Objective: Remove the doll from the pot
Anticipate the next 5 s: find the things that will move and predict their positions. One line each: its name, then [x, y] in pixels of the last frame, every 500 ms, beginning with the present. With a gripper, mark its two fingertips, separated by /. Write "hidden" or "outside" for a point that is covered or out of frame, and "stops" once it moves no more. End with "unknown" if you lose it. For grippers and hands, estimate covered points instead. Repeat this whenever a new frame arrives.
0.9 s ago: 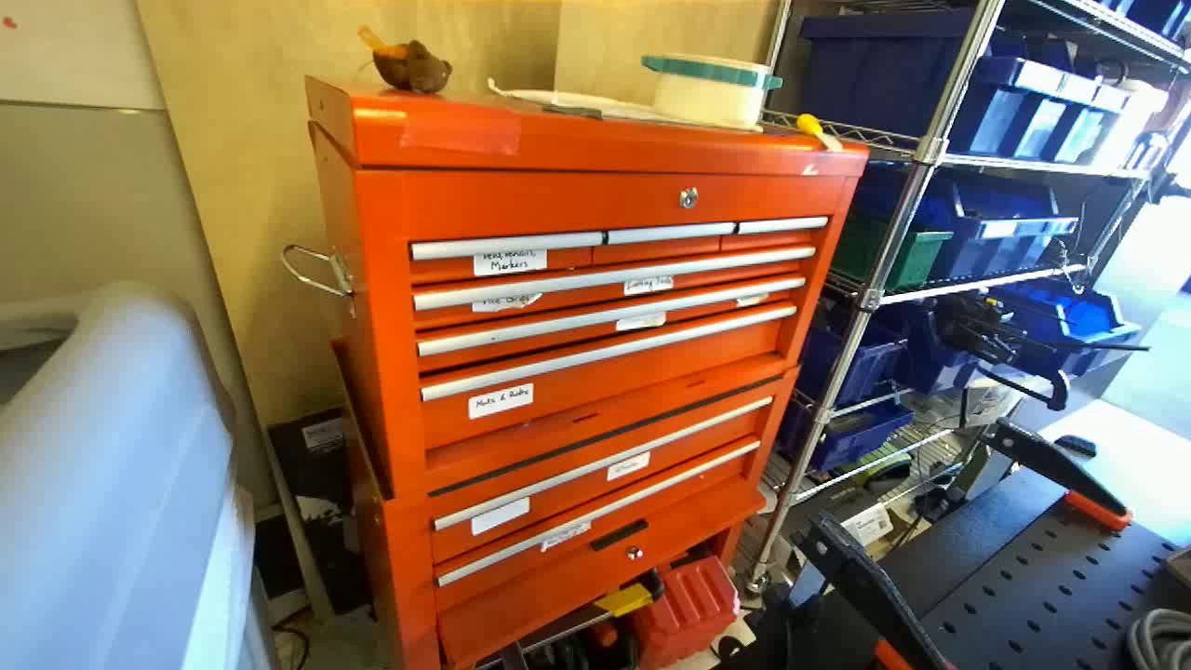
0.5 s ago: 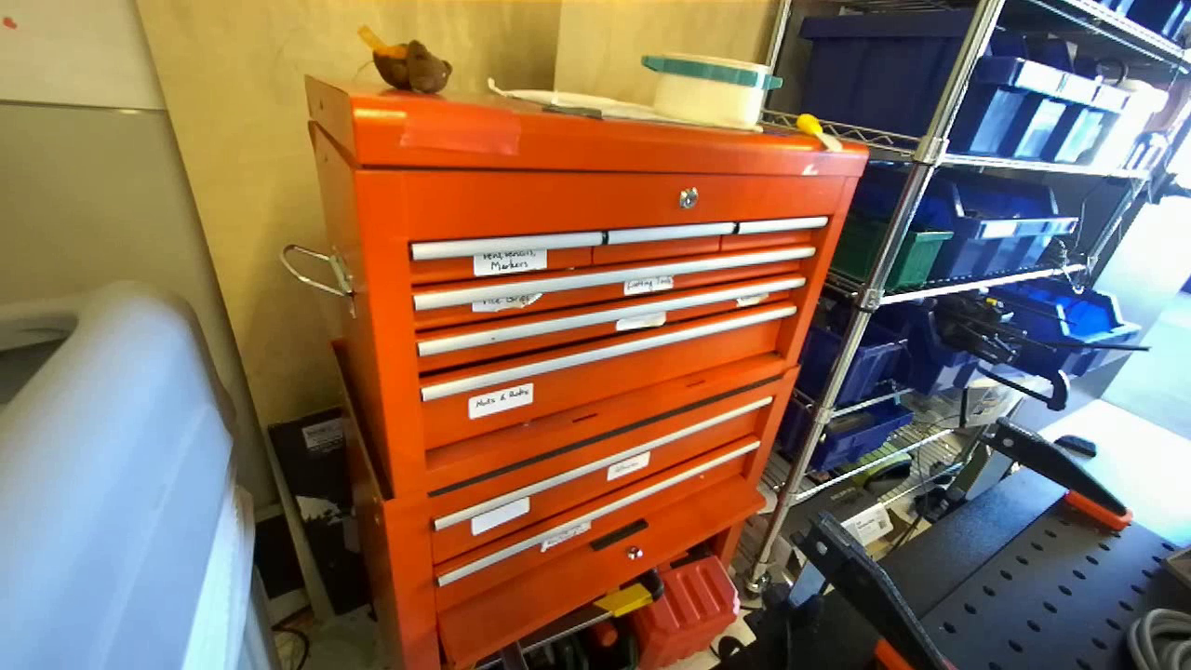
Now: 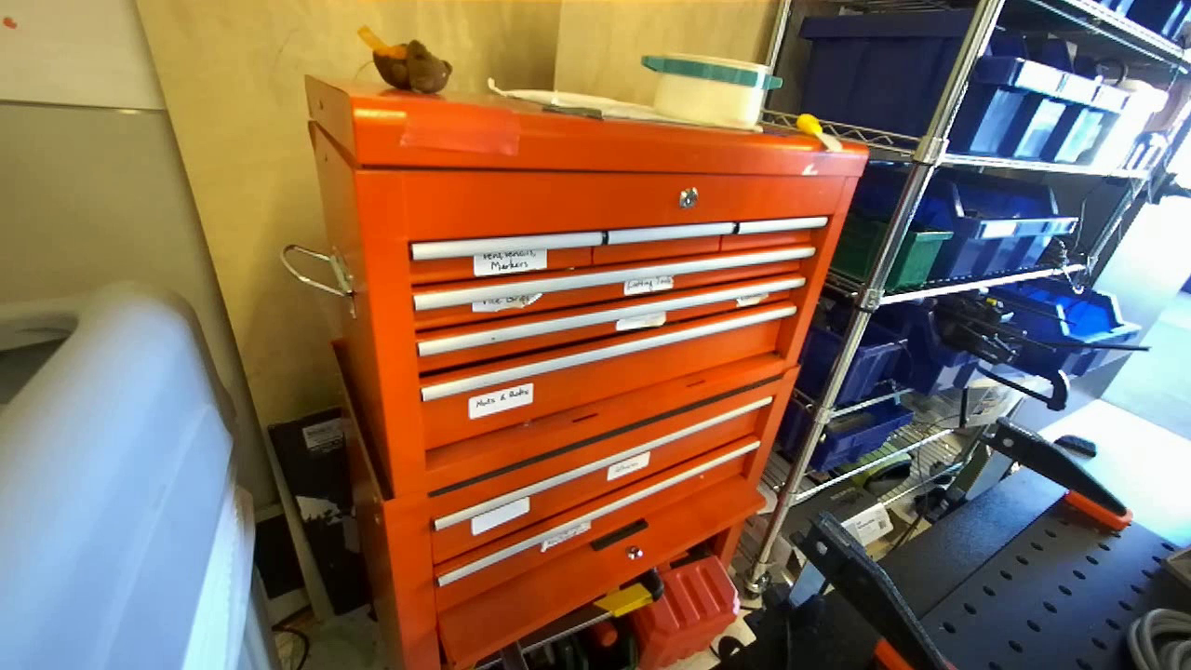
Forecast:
black robot gripper: outside outside outside outside outside [715, 18]/[797, 30] [682, 35]/[764, 48] [667, 63]/[754, 76] [683, 70]/[767, 85] [705, 76]/[754, 88] [716, 79]/[740, 87]

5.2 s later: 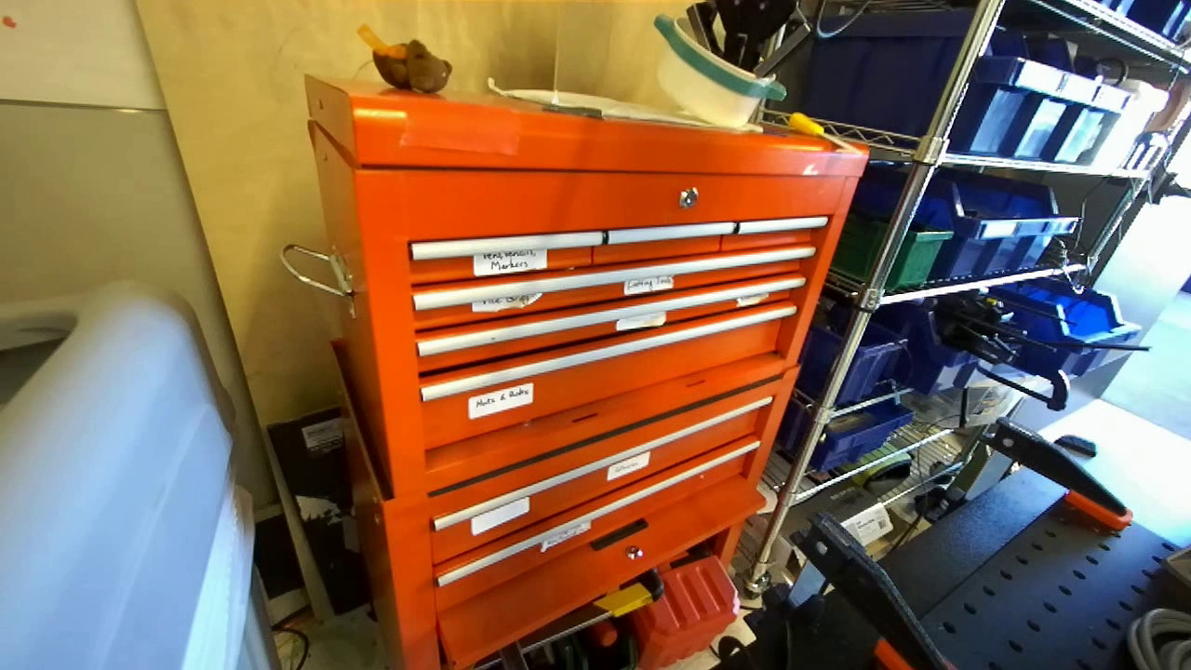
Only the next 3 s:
small white doll: hidden hidden [749, 38] [750, 9] hidden [565, 76] [564, 82]
black robot gripper: [718, 80]/[735, 86] [738, 90]/[753, 94] [740, 55]/[753, 58] [742, 30]/[754, 32] outside [563, 104]/[583, 106] [553, 100]/[603, 106]

